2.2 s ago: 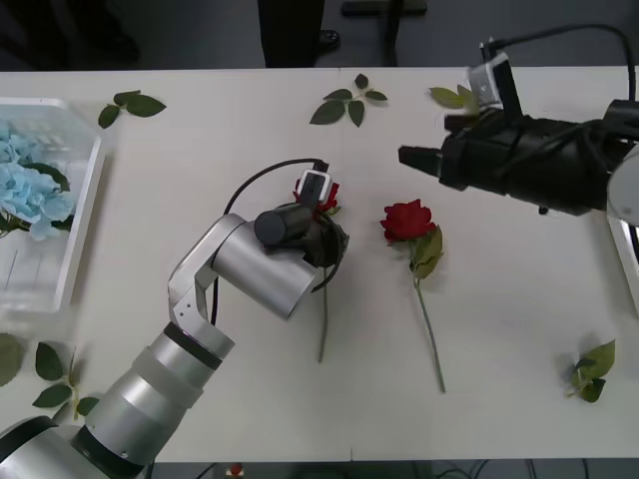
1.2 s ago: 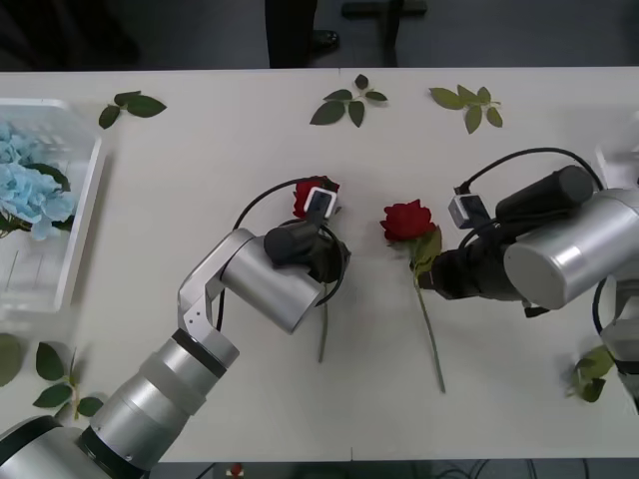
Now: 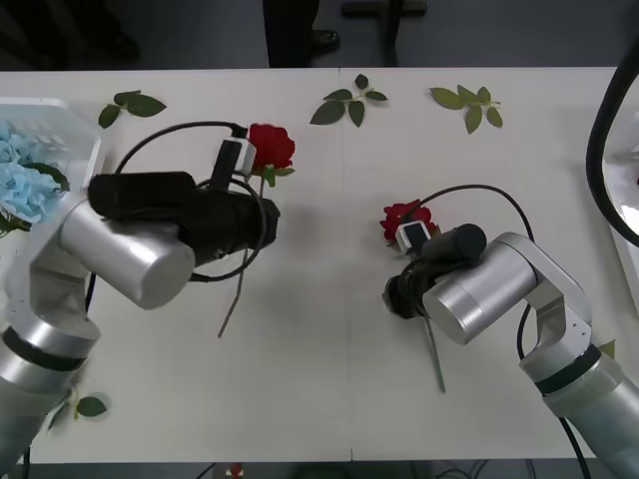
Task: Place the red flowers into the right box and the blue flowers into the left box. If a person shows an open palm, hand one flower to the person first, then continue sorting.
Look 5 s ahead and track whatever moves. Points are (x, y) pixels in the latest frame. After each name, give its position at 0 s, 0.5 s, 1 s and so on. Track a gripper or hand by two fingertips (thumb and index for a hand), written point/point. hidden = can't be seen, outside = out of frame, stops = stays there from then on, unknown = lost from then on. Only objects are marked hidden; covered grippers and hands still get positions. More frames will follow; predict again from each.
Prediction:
red rose: (259, 210) (284, 126) (303, 90) (339, 101) (379, 121) (373, 110) (356, 91) (354, 87) stops
red rose with leaves: (418, 274) (419, 273) (502, 228) hidden hidden hidden hidden hidden hidden hidden hidden
left gripper: (256, 214)/(261, 219) (295, 140)/(298, 148) (321, 103)/(324, 112) (359, 111)/(362, 120) (401, 127)/(405, 136) (394, 118)/(398, 127) (375, 103)/(379, 112) stops
right gripper: (426, 285)/(401, 296) (422, 285)/(412, 291) (506, 230)/(500, 235) outside outside outside outside outside outside (544, 115)/(534, 147) (457, 181)/(466, 196)

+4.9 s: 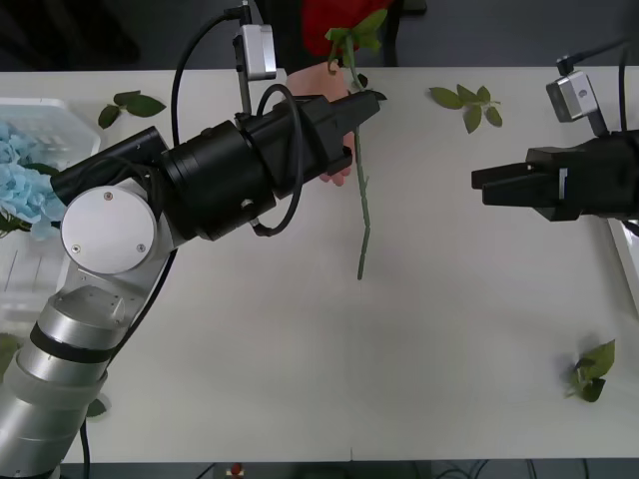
red rose: (355, 86) (355, 86) (355, 86) (376, 77) (411, 61) (445, 46) (454, 15) (431, 12) (439, 10) hidden hidden
left gripper: (374, 98)/(378, 107) (375, 98)/(379, 107) (375, 98)/(379, 107) (341, 107)/(350, 119) (284, 123)/(300, 138) (227, 138)/(250, 158) (165, 132)/(190, 172) (173, 147)/(183, 189) (180, 153)/(176, 199) (171, 149)/(182, 195) (191, 136)/(206, 191)
right gripper: (471, 180)/(482, 196) (401, 188)/(403, 198) (369, 192)/(368, 199) (380, 178)/(380, 185) (403, 154)/(402, 161) (426, 130)/(424, 137) (434, 79)/(431, 87) (414, 69)/(410, 78) (431, 59)/(402, 85) (438, 44)/(392, 98) (486, 73)/(446, 138)
human hand: (290, 151)/(324, 181) (286, 152)/(321, 183) (283, 153)/(319, 185) (282, 153)/(318, 185) (281, 153)/(317, 185) (280, 153)/(317, 184) (287, 140)/(318, 177) (439, 12)/(443, 35) (439, 20)/(444, 46) outside outside

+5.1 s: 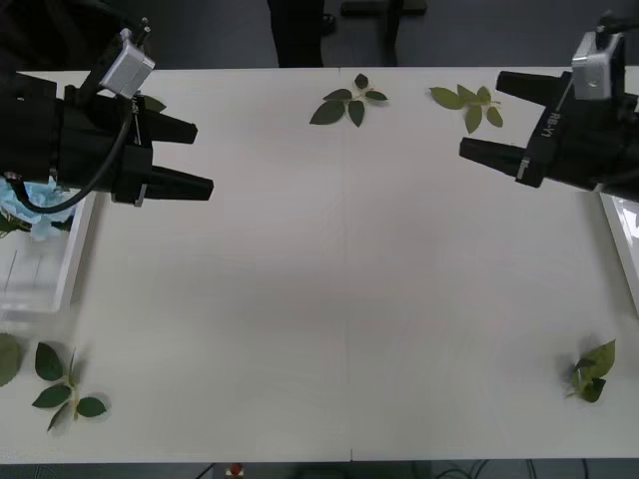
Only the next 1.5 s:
left gripper: (196, 133)/(212, 190) (195, 142)/(209, 204) stops
right gripper: (498, 81)/(460, 148) (539, 133)/(517, 206) (576, 156)/(563, 232) (590, 160)/(581, 235)

